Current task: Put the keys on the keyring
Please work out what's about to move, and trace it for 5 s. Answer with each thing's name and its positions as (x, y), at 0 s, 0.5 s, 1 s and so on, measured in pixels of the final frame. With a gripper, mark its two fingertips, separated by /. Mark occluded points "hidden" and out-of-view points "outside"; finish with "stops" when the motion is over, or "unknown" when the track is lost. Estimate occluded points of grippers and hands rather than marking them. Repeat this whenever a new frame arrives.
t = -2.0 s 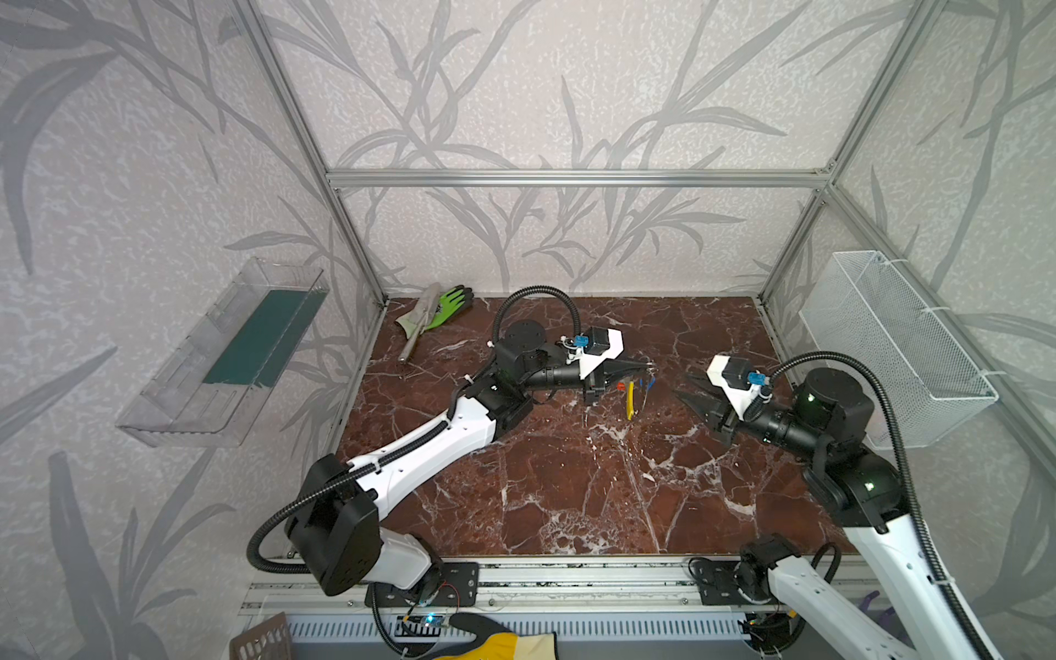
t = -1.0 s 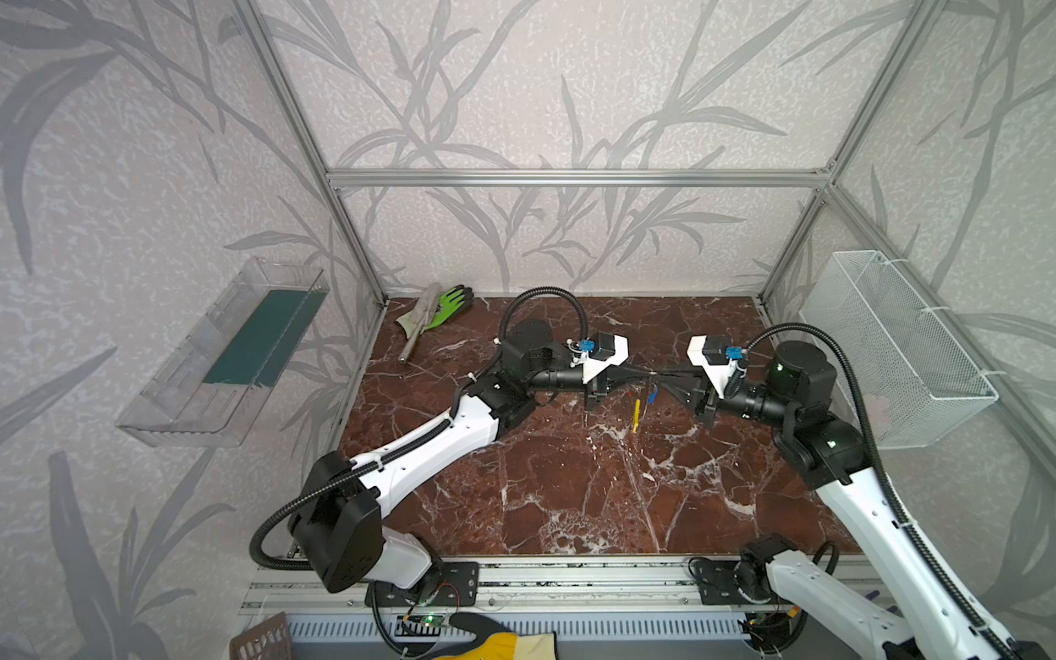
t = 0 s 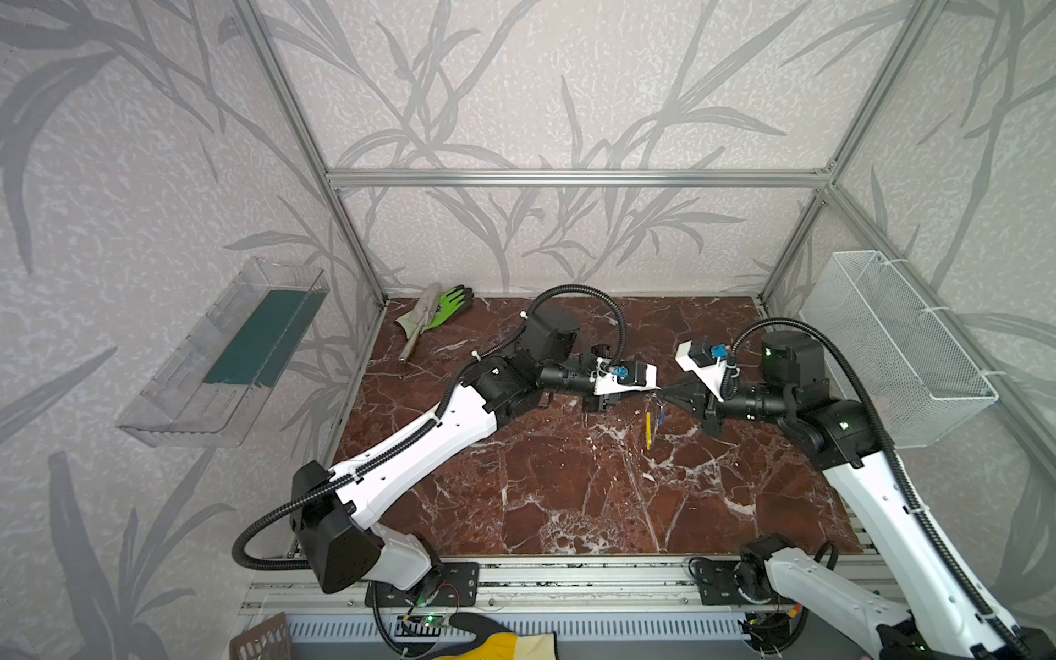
large metal keyring with yellow grip: (650, 419) (647, 423) (642, 419) (645, 403) (652, 394) (652, 394) (653, 393) (646, 394) (647, 393) (653, 399) (655, 413)
key with blue tag: hidden (660, 422) hidden (657, 394) (662, 384) (661, 382) (660, 380) (658, 381) (657, 382) (661, 387) (665, 391)
left gripper: (655, 388)/(655, 393) (659, 394)/(659, 399) (660, 393)/(660, 398) (657, 374)/(657, 379) (660, 363)/(660, 368) (658, 361)/(658, 366) (656, 359)/(656, 364) (655, 360)/(655, 364) (656, 360)/(656, 365) (658, 365)/(658, 370) (659, 378)/(659, 383)
right gripper: (658, 389)/(658, 394) (662, 396)/(661, 401) (663, 394)/(658, 403) (676, 384)/(664, 400) (665, 373)/(655, 384) (670, 370)/(661, 383) (676, 367)/(667, 382) (672, 360)/(661, 372) (666, 362)/(660, 369) (665, 369)/(662, 374) (664, 382)/(663, 387)

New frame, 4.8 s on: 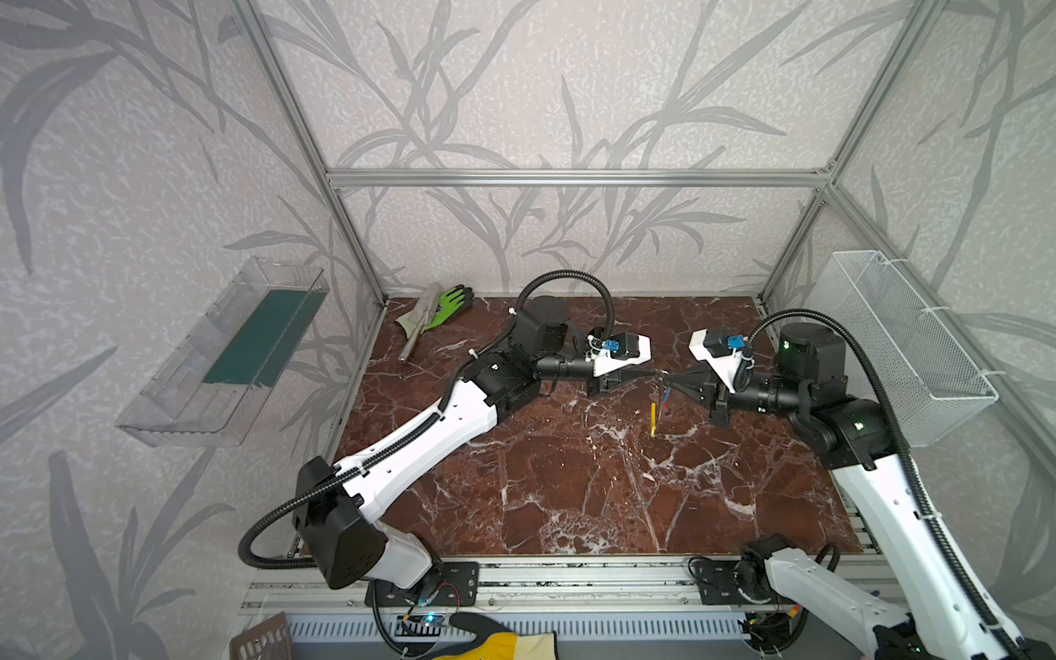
large metal keyring with yellow grip: (657, 406) (653, 422) (648, 421) (653, 413) (655, 391) (663, 388) (670, 386) (667, 383) (657, 382) stops
left gripper: (660, 370)/(660, 375) (658, 391)/(658, 396) (662, 391)/(662, 396) (665, 384)/(665, 389) (665, 358)/(665, 363) stops

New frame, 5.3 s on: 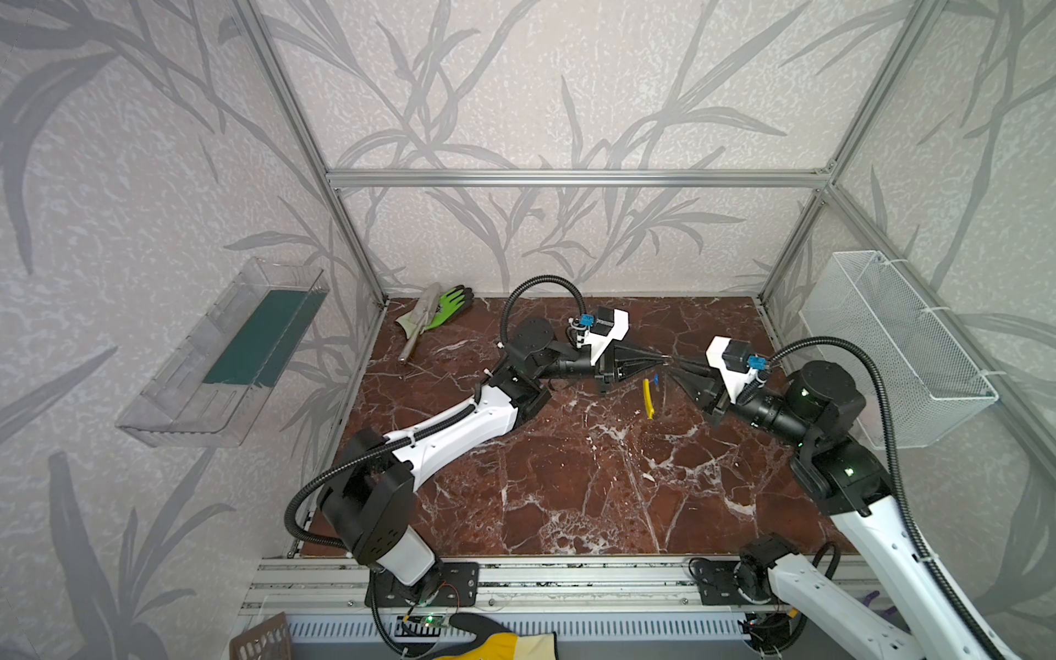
key with blue tag: (658, 381) (660, 383) (665, 386) (663, 389) hidden hidden hidden hidden (680, 366) (680, 365) hidden
left gripper: (665, 355)/(665, 360) (665, 358)/(665, 363) (667, 361)/(667, 366) (660, 365)/(660, 370) (665, 373)/(665, 378) (670, 381)/(670, 386) (673, 379)/(673, 384) (672, 362)/(672, 367) (672, 345)/(672, 350) (673, 348)/(673, 353) (667, 363)/(667, 368)

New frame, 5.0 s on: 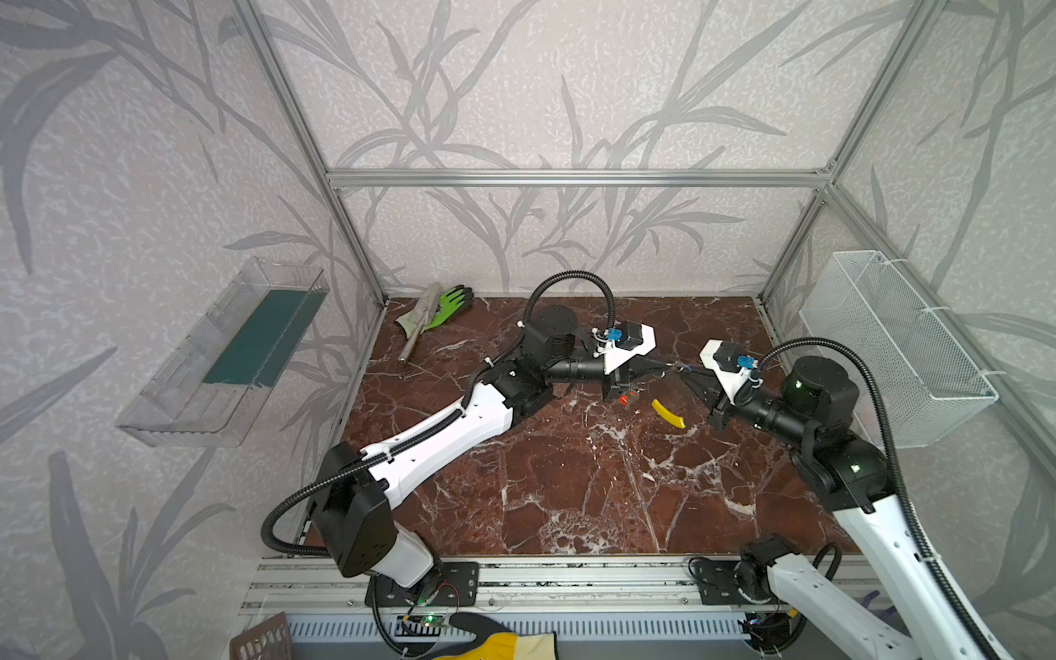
large metal keyring with yellow grip: (668, 398) (661, 400) (652, 404) (646, 408) (631, 419) (609, 435) (588, 451) (587, 464) (596, 470) stops
key with red tag: (625, 398) (643, 400) hidden hidden hidden hidden hidden hidden (603, 431) stops
left gripper: (667, 363)/(667, 368) (665, 368)/(665, 373) (662, 373)/(662, 378) (656, 377)/(656, 381) (626, 376)/(628, 380) (580, 372)/(587, 376) (535, 368)/(545, 371) (510, 365)/(523, 369) (494, 367)/(510, 371) (472, 377)/(490, 380) (450, 387)/(469, 388)
right gripper: (681, 368)/(678, 373) (679, 370)/(676, 375) (671, 373)/(669, 378) (662, 378)/(660, 382) (646, 392)/(645, 397) (626, 412)/(627, 419) (605, 432)/(608, 440) (606, 445)/(609, 454) (622, 440)/(625, 451) (643, 417)/(646, 432) (664, 394)/(667, 413)

